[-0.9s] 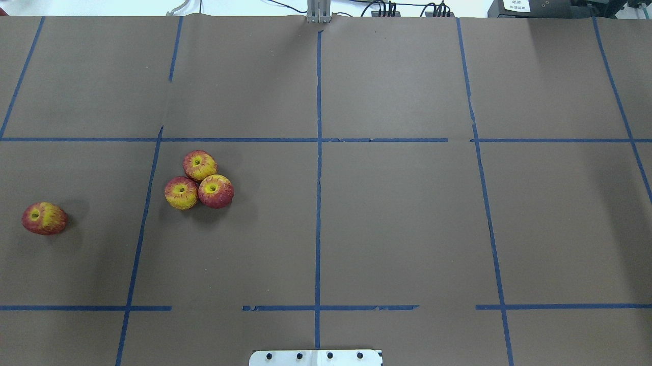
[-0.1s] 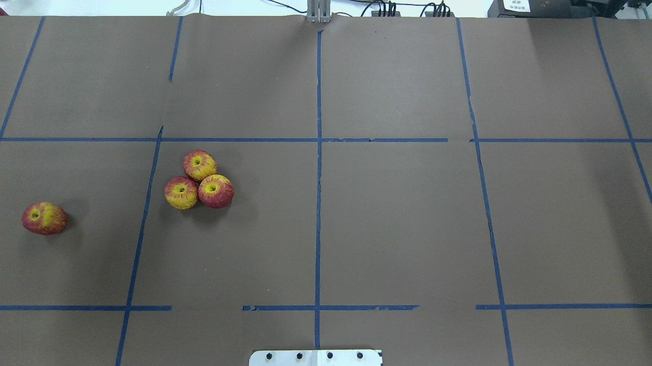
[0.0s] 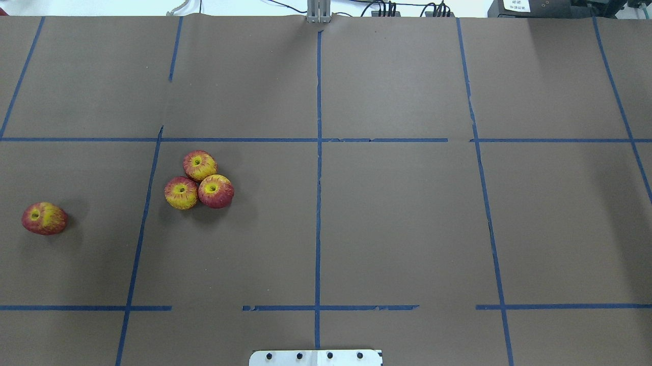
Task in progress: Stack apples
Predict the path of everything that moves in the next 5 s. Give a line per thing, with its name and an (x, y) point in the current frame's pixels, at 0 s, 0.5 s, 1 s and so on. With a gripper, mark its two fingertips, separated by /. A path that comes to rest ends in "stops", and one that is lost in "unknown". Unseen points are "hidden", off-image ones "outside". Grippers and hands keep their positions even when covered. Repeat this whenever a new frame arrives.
red and yellow apple: (45, 219) (45, 219) (45, 219) (45, 219) (45, 219) (50, 215) (90, 188) (142, 168) (179, 175) (186, 177) (186, 177)
robot's left gripper: outside outside/(7, 160) (0, 197)/(37, 198) (20, 214)/(57, 214) (21, 218)/(58, 219) (25, 221)/(59, 222) (55, 204)/(82, 206) (131, 171)/(160, 173) (166, 180)/(196, 182) (173, 182)/(202, 184) (170, 181)/(204, 184)

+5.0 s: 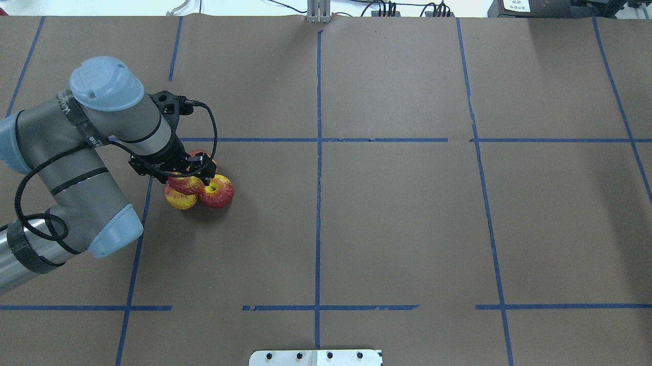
robot's left gripper: (170, 181)/(204, 184) (162, 177)/(202, 179) (94, 137)/(139, 141) outside outside outside outside outside outside outside outside

